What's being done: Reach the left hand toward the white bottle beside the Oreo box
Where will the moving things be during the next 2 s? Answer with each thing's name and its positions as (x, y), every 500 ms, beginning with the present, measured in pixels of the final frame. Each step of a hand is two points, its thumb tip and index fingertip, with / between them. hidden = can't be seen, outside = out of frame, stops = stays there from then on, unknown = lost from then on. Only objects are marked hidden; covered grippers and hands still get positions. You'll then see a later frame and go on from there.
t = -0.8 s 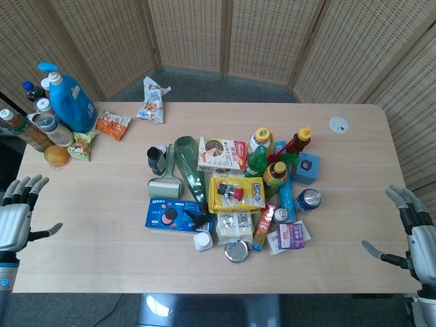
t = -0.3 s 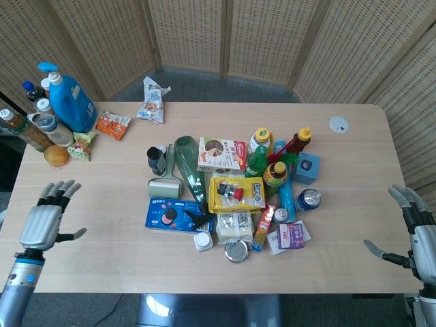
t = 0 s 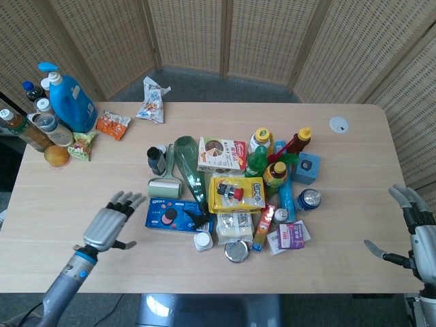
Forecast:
small white bottle: (203, 241) (203, 241) (203, 241) (200, 242) (192, 233)
left robot hand: (136, 243)/(145, 198) (178, 261)/(197, 219) (192, 263)/(211, 221) (200, 256)/(209, 229) (199, 242)/(200, 224)

